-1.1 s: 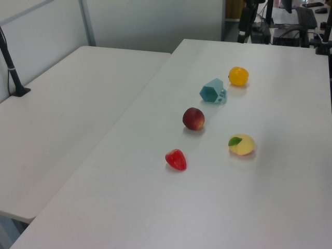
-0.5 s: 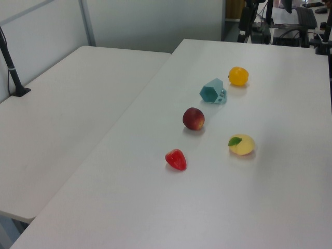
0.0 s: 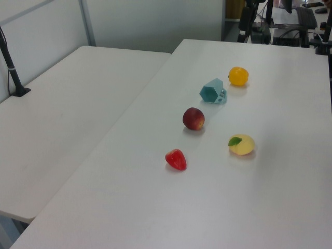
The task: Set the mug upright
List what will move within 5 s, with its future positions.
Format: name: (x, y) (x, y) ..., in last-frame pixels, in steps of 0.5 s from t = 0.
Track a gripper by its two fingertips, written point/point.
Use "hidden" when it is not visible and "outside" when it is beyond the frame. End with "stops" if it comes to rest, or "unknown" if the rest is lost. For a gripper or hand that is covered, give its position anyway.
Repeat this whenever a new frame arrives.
gripper: (246, 35)/(240, 42) (246, 34)/(240, 41) (246, 34)/(241, 40) (246, 33)/(240, 39) (240, 29)/(233, 35) (232, 32)/(222, 40) (218, 43)/(207, 56) (212, 57)/(202, 73) (211, 70)/(200, 87) (214, 80)/(206, 99) (219, 81)/(213, 97)

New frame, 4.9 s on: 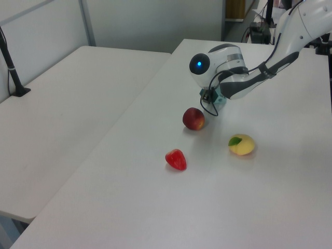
teal hexagonal mug: (213, 91) (214, 90) (218, 82) (218, 76) (241, 75) (243, 90) (238, 110) (234, 113) (232, 115) stops
gripper: (218, 80)/(211, 98) (218, 81)/(216, 87) (220, 80)/(219, 82) (218, 74)/(217, 75) (240, 74)/(240, 75) (239, 91)/(239, 92) (236, 110)/(236, 111) (236, 114)/(235, 116) (228, 96)/(225, 106) (234, 65)/(226, 73) (259, 36)/(247, 43)

